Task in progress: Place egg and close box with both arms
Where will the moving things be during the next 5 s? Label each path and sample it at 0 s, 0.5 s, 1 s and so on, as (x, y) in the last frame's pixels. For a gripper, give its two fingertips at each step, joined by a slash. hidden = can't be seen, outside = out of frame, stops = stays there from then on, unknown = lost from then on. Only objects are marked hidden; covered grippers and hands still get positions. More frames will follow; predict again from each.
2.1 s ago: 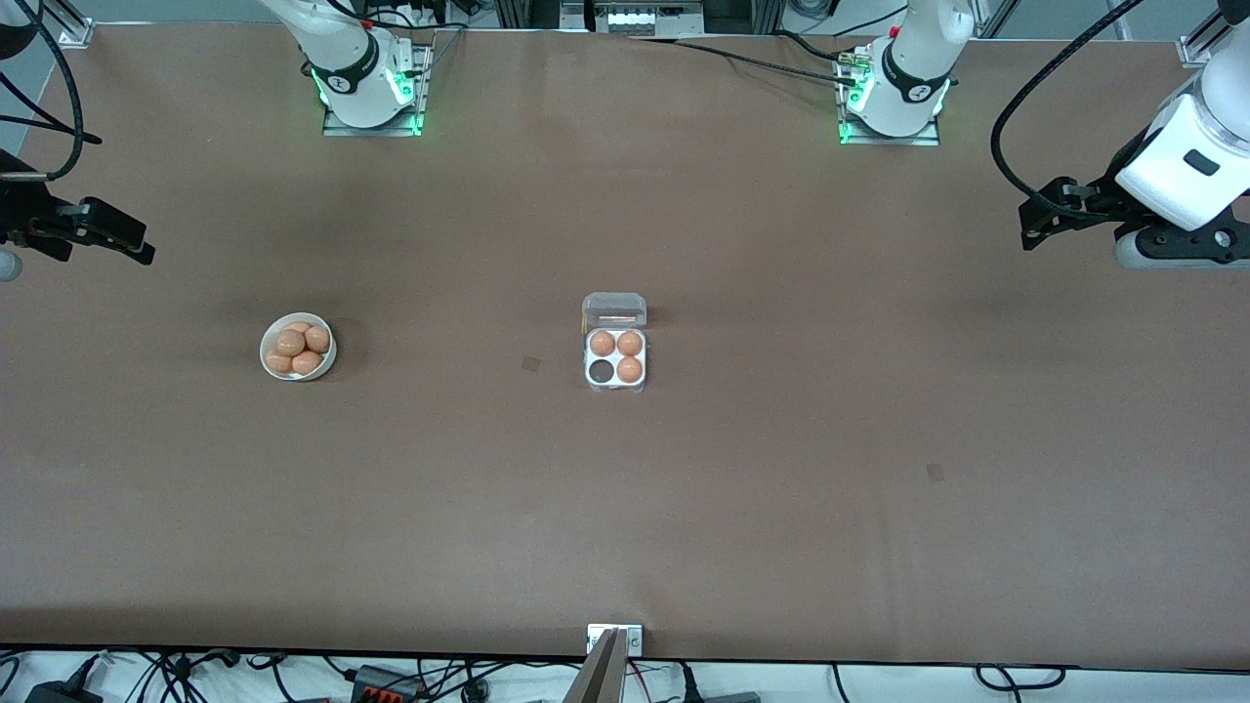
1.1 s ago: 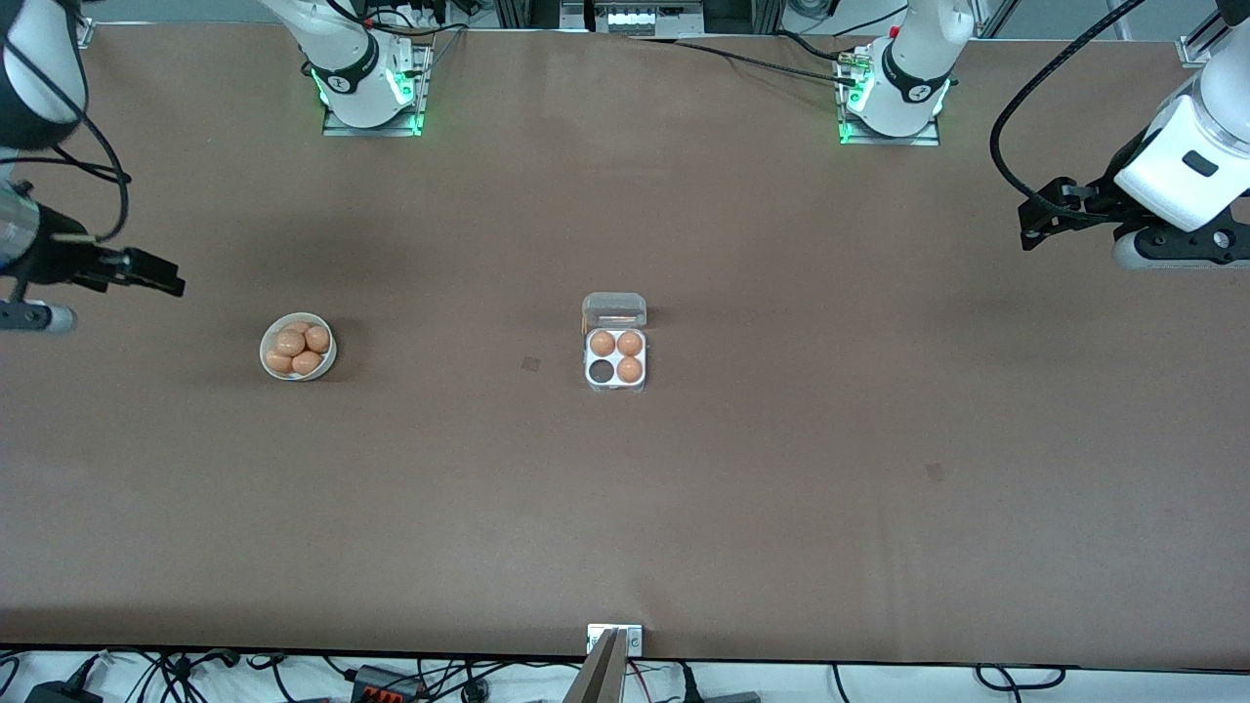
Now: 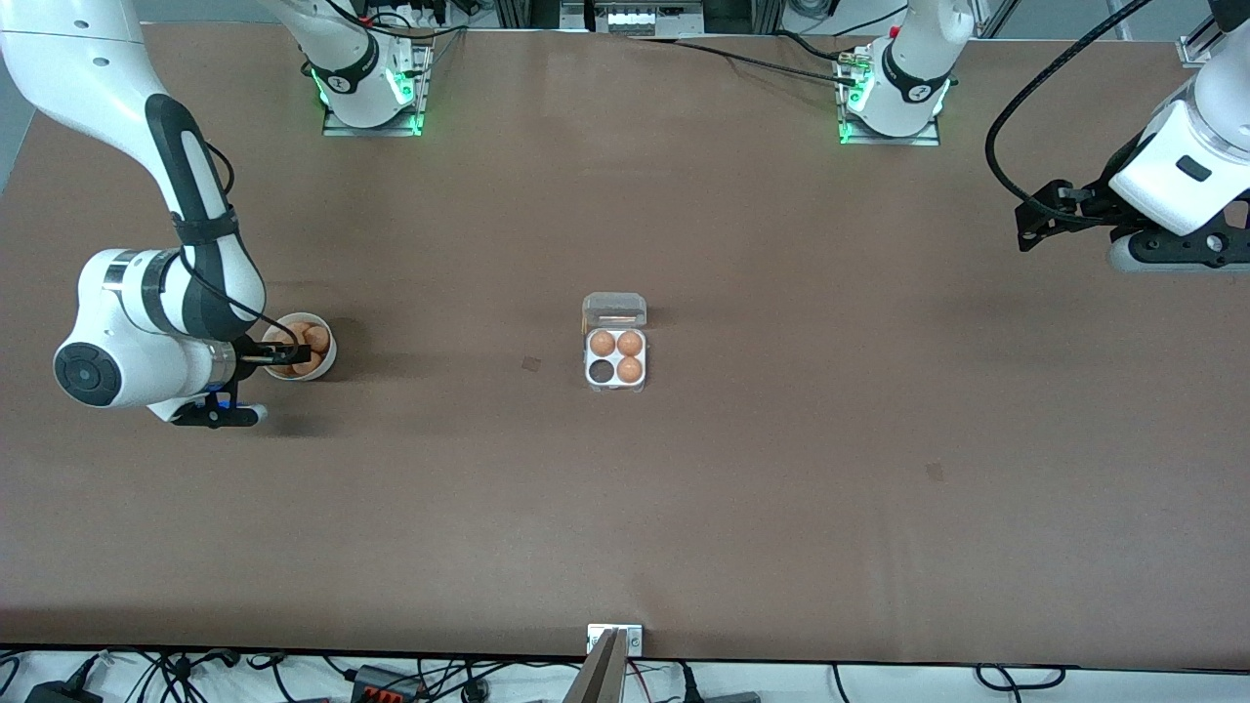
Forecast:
brown egg: (289, 342) (289, 342) (289, 342) (287, 341) (282, 340) (377, 364) (481, 388) (575, 379) (596, 371) stops
robot's right gripper: (251, 349)/(304, 350) (269, 335)/(309, 336) (274, 336)/(304, 336) (275, 336)/(302, 337) (266, 339)/(293, 339) (316, 359)/(345, 354) (470, 387)/(498, 381) (564, 371)/(591, 370) (581, 364)/(607, 363) (580, 368)/(621, 368) (483, 373)/(546, 373)

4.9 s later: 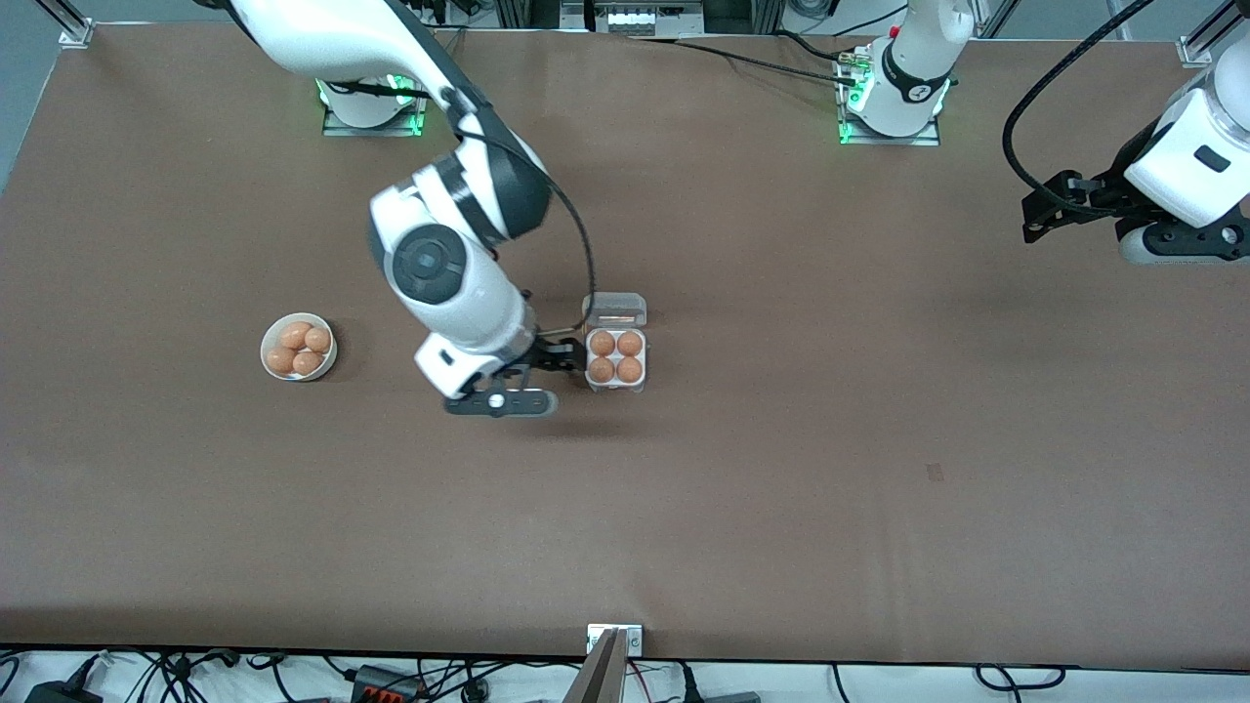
robot's left gripper: (1027, 241)/(1112, 241) (1037, 243)/(1093, 242) (1007, 224)/(1008, 224) (844, 210)/(845, 210) (705, 209)/(706, 210) (642, 254)/(643, 255) (624, 299)/(625, 300) (629, 338)/(630, 338) (722, 315)/(723, 315) (808, 336)/(837, 342) (905, 319)/(978, 332)
robot's right gripper: (508, 373)/(569, 372) (337, 376)/(405, 380) (212, 389)/(280, 401) (55, 345)/(131, 351) (70, 290)/(147, 296) (68, 265)/(144, 271) stops

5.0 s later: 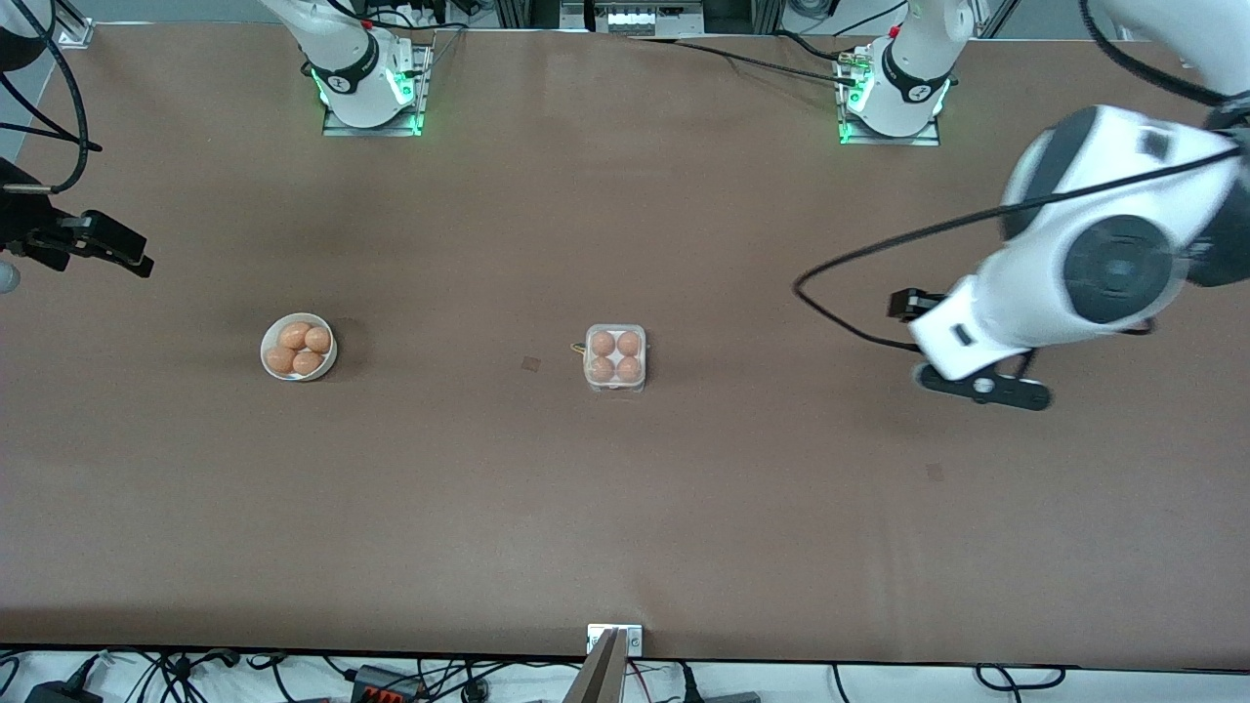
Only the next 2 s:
robot's left gripper: (903, 319)/(976, 333) (996, 293)/(1065, 303) (1052, 256)/(1133, 263) (1045, 243)/(1125, 252) (1043, 241)/(1123, 251)

